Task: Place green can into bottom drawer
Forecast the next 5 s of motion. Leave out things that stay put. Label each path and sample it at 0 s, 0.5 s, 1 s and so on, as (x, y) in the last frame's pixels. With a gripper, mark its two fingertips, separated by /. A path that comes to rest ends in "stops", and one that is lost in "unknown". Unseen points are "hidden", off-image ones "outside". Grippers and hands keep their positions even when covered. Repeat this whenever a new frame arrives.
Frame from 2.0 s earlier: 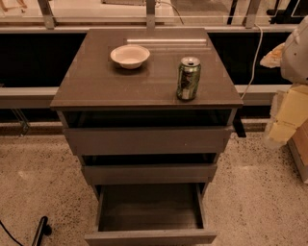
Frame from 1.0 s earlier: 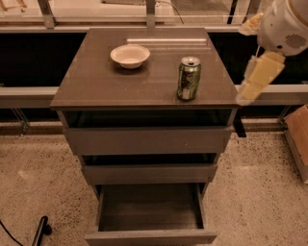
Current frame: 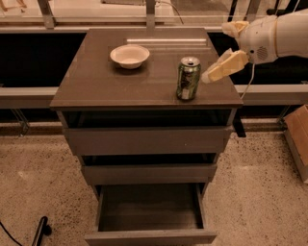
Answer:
green soda can: (189, 79) (189, 79) (189, 79) (189, 79) (190, 78) (211, 70) (232, 64) (240, 73) (248, 81) (235, 109) (225, 125)
robot gripper: (204, 79)/(223, 27) (195, 83)/(213, 39) (185, 89)/(202, 49) (180, 84)/(193, 55) (181, 78)/(190, 61) (206, 75)/(213, 51) (229, 74)/(231, 42) (236, 84)/(239, 50) (243, 94)/(248, 58) (230, 120)/(235, 89) (220, 135)/(226, 107)

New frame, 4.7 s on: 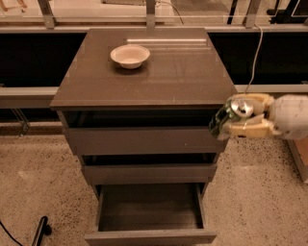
green soda can: (230, 118) (223, 129) (216, 139) (211, 155) (209, 157) (203, 177) (201, 186) (200, 192) (195, 200) (190, 206) (185, 206)
robot gripper: (225, 129)/(231, 99) (218, 138)/(223, 111) (210, 147)/(216, 123) (205, 162)/(211, 141) (203, 163)/(209, 142) (199, 184)/(203, 163) (198, 194)/(201, 173) (197, 200)/(200, 179) (191, 208)/(194, 189) (186, 213)/(188, 195) (181, 212)/(183, 195)

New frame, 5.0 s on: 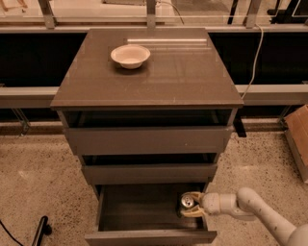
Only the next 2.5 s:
green soda can: (185, 206) (181, 206) (177, 206) (177, 204) (176, 196) (175, 189)
robot gripper: (181, 212)/(183, 195) (177, 213)/(179, 195) (173, 213)/(175, 196) (174, 211)/(175, 194) (176, 218)/(177, 189) (178, 226)/(178, 185)

